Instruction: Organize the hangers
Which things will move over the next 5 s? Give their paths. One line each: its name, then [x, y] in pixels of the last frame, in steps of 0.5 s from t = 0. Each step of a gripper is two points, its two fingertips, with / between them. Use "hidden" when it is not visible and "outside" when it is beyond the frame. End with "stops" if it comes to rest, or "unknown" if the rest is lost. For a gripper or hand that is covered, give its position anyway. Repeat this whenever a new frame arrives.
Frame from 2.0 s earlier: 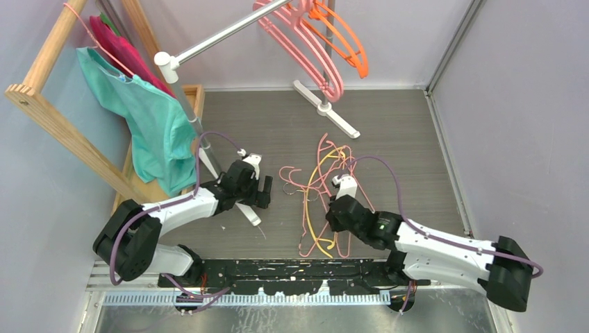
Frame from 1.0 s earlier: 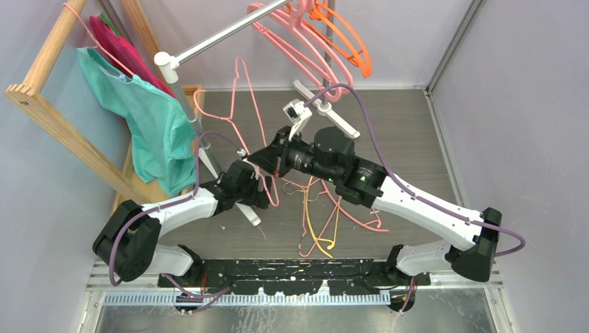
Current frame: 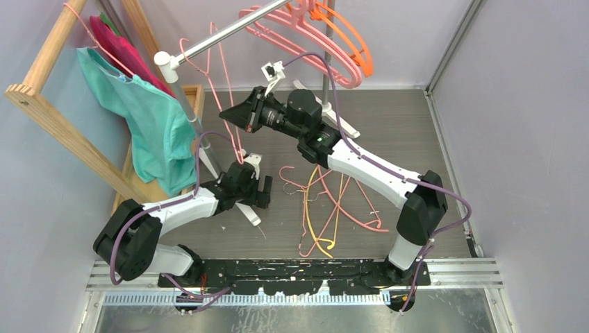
thin pink wire hanger: [217, 85] [220, 98] [217, 108] [210, 115] [207, 111] [207, 113] [210, 115] stops
thin pink wire hanger: [319, 199] [319, 199] [319, 199] [319, 199] [319, 199] [314, 195] [310, 175] [300, 154] [285, 135] [265, 100] [237, 94]
robot's left gripper: [245, 193]/[269, 199] [245, 193]/[269, 199] [245, 193]/[269, 199] [245, 193]/[269, 199] [245, 193]/[269, 199] [245, 193]/[268, 199] [241, 198]/[266, 203] [233, 207]/[258, 209] stops
robot's right gripper: [221, 114]/[221, 114] [228, 123]/[231, 121] [255, 134]/[270, 129] [309, 199]/[325, 198] [305, 210]/[316, 208] [301, 216]/[303, 216] [303, 199]/[303, 199] [295, 178]/[295, 178] [275, 158]/[275, 158] [255, 129]/[255, 129] [231, 117]/[231, 117]

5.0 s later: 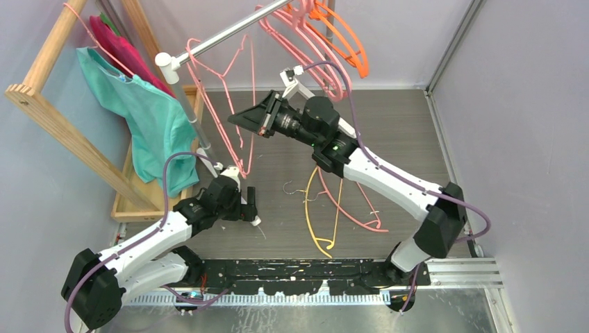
thin pink wire hanger: [235, 94] [230, 98] [221, 105] [220, 102] [226, 99] [224, 97] [228, 95] [228, 95] [228, 101] [225, 104] [222, 103]
curved pink hanger with metal hook: [348, 189] [348, 189] [348, 189] [348, 189] [348, 189] [348, 189] [344, 189] [336, 170] [327, 161] [298, 140] [266, 96]
robot's right gripper: [231, 117]/[231, 117] [233, 116]/[235, 117] [263, 129]/[276, 128] [313, 204]/[329, 201] [330, 207]/[345, 205] [336, 207]/[343, 206] [335, 206]/[335, 206] [325, 176]/[325, 176] [320, 182]/[320, 181] [290, 154]/[290, 154] [257, 101]/[257, 101]

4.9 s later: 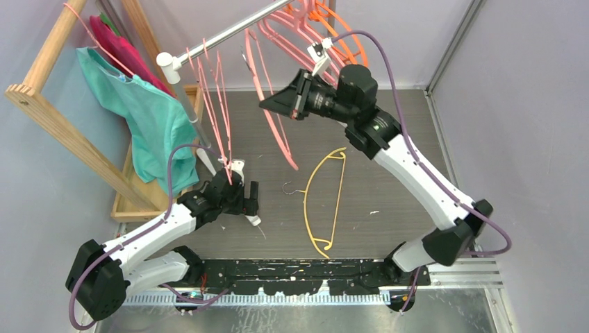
curved pink hanger with metal hook: [268, 98] [247, 80] [235, 75] [239, 88] [241, 85] [237, 83] [235, 80] [237, 81] [240, 85] [244, 90] [248, 93]
curved yellow hanger with metal hook: [322, 201] [322, 201] [322, 201] [322, 201] [322, 201] [322, 201] [322, 201] [324, 200] [330, 200] [334, 182] [339, 171]
robot's right gripper: [260, 105]/[261, 105] [241, 83]/[241, 83] [229, 82]/[229, 82] [254, 98]/[267, 97] [310, 133]/[328, 127] [314, 192]/[332, 187] [308, 223]/[323, 218] [304, 220]/[314, 217] [307, 217]/[307, 217] [324, 188]/[324, 188] [326, 191]/[326, 191]

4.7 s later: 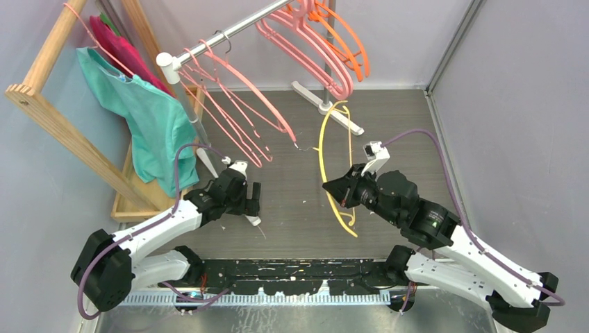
curved pink hanger with metal hook: [247, 93] [248, 93] [240, 96] [234, 97] [233, 98] [234, 98] [237, 97] stops
curved yellow hanger with metal hook: [336, 166] [341, 176] [337, 170] [325, 172] [303, 154] [281, 112] [273, 86] [267, 83] [259, 80] stops
robot's right gripper: [325, 184]/[325, 184] [332, 192]/[332, 192] [330, 177]/[330, 177] [319, 180]/[319, 180] [300, 169]/[300, 169] [277, 113]/[277, 113] [265, 89]/[265, 89] [267, 82]/[267, 82] [259, 81]/[259, 81] [280, 108]/[293, 111] [321, 173]/[344, 171]

